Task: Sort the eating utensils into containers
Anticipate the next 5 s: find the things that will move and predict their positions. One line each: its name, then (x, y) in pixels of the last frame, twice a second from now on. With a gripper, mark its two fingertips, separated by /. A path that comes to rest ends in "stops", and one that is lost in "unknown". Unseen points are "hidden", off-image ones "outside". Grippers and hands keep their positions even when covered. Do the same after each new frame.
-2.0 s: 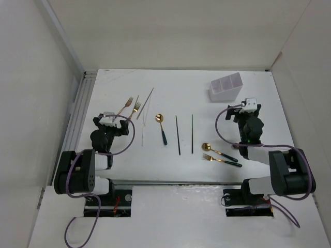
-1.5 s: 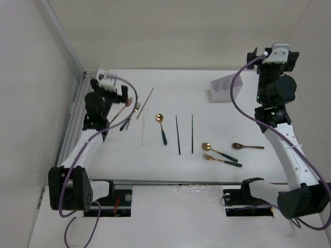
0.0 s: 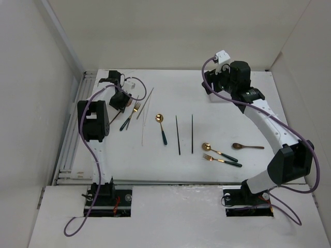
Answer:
copper fork: (121, 111) (117, 107) (123, 74) (147, 67) (155, 72) (190, 61) (223, 57) (227, 65) (229, 72) (221, 78) (221, 78)
robot's left gripper: (119, 110)/(123, 112) (121, 110)/(121, 110) (122, 72)/(122, 72) (150, 67)/(151, 68) (156, 74)/(157, 74) (146, 70)/(161, 81) (130, 76)/(148, 83) (127, 76)/(145, 81) (127, 75)/(145, 80) (124, 94)/(134, 97) (125, 109)/(132, 112)
robot's right gripper: (202, 83)/(213, 78) (200, 84)/(212, 77) (180, 90)/(193, 78) (153, 89)/(159, 74) (150, 83)/(150, 81) (165, 75)/(165, 75) (220, 66)/(220, 66) (225, 70)/(226, 70) (227, 74)/(229, 73) (227, 78)/(230, 78) (214, 70)/(224, 66)

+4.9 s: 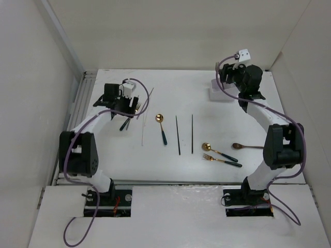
gold fork with green handle: (130, 117) (130, 117) (129, 116) (128, 115) (132, 91) (146, 73) (158, 67) (159, 71) (197, 59) (226, 66) (228, 71)
robot's left gripper: (123, 108)/(134, 112) (123, 112)/(128, 115) (122, 119)/(126, 123) (125, 119)/(126, 119) (129, 105)/(130, 105) (146, 71)/(148, 73) (157, 73)/(158, 75) (159, 75)/(160, 76) (145, 67)/(160, 79) (136, 74)/(153, 83) (134, 76)/(151, 84)
robot's right gripper: (218, 70)/(228, 67) (209, 76)/(219, 72) (209, 78)/(218, 74) (209, 78)/(218, 74) (198, 83)/(206, 76) (163, 87)/(167, 75) (152, 87)/(153, 80) (152, 82)/(152, 79) (186, 72)/(188, 71) (223, 75)/(225, 75) (225, 82)/(227, 82)

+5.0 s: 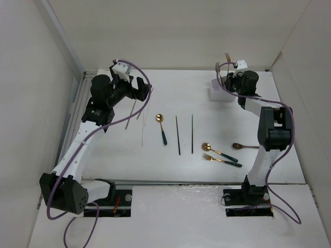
gold fork with green handle: (228, 71) (222, 80) stops
silver chopstick: (131, 112) (131, 112) (131, 112) (131, 112) (132, 112) (133, 112) (133, 95) (143, 73) (151, 75) (153, 72) (178, 69)
robot's left gripper: (134, 77)/(151, 85) (133, 79)/(150, 87) (130, 81)/(143, 86) (131, 98)/(141, 102) (128, 106)/(137, 109) (135, 110)/(135, 110) (132, 103)/(133, 103) (145, 71)/(145, 71) (152, 73)/(153, 73) (154, 71)/(154, 72) (146, 71)/(159, 77)
robot's right gripper: (225, 82)/(227, 81) (224, 82)/(229, 81) (221, 73)/(229, 71) (215, 73)/(223, 69) (211, 80)/(219, 75) (210, 80)/(218, 75) (199, 82)/(206, 77) (154, 86)/(157, 75) (147, 86)/(149, 79) (148, 76)/(148, 76) (173, 69)/(173, 69)

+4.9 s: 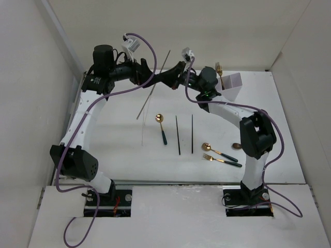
silver chopstick: (160, 74) (235, 54) (239, 65) (233, 74) stops
robot's left gripper: (149, 71)/(161, 79) (125, 76)/(143, 77) (119, 88)/(137, 90) (120, 93)/(136, 97) (134, 98)/(146, 103) (139, 95)/(149, 99) (144, 97)/(147, 98) (141, 98)/(149, 101) (140, 97)/(146, 98) (138, 99)/(144, 101) (138, 100)/(144, 102)
robot's right gripper: (156, 75)/(156, 75) (232, 56)/(232, 56) (239, 69)/(239, 69) (234, 75)/(241, 74) (235, 66)/(244, 64) (228, 67)/(236, 64) (228, 68)/(236, 65) (229, 66)/(238, 62) (227, 69)/(236, 65) stops

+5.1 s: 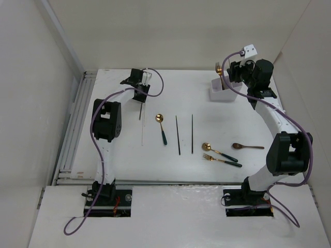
silver chopstick: (142, 102) (139, 102) (136, 73) (152, 72) (155, 71) (156, 71) (198, 56) (233, 57) (236, 70) (232, 74) (232, 75)
robot's left gripper: (138, 99)/(143, 101) (140, 99)/(141, 100) (137, 71)/(137, 72) (153, 69)/(153, 69) (156, 69)/(156, 69) (156, 70)/(157, 70) (142, 67)/(158, 75) (129, 84)/(146, 91) (129, 103)/(140, 107) (134, 118)/(144, 121) (137, 121)/(144, 123)
robot's right gripper: (227, 69)/(236, 65) (226, 69)/(235, 66) (194, 77)/(201, 71) (153, 79)/(156, 69) (151, 76)/(152, 72) (152, 74)/(152, 74) (181, 61)/(181, 61) (240, 60)/(240, 60) (235, 72)/(238, 72) (233, 73)/(241, 71) (229, 69)/(237, 67)

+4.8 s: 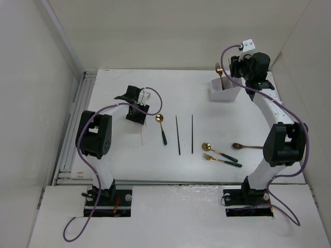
white chopstick: (141, 127) (139, 121) (137, 114) (142, 94) (152, 77) (155, 77) (178, 66) (234, 56) (238, 67) (234, 75) (233, 75)
white chopstick: (146, 109) (152, 108) (189, 105) (206, 103) stops
robot's left gripper: (137, 121)/(143, 123) (140, 120)/(140, 120) (136, 115)/(136, 115) (146, 77)/(147, 78) (156, 69)/(157, 69) (158, 73)/(159, 74) (150, 71)/(164, 78) (139, 74)/(156, 80) (137, 76)/(155, 81) (137, 76)/(154, 81) (137, 79)/(154, 84)
robot's right gripper: (230, 66)/(238, 63) (230, 70)/(237, 68) (218, 70)/(225, 66) (180, 87)/(186, 77) (153, 86)/(154, 78) (151, 80)/(151, 78) (156, 76)/(156, 76) (243, 49)/(243, 49) (237, 67)/(237, 67) (232, 69)/(241, 67) (193, 85)/(196, 83)

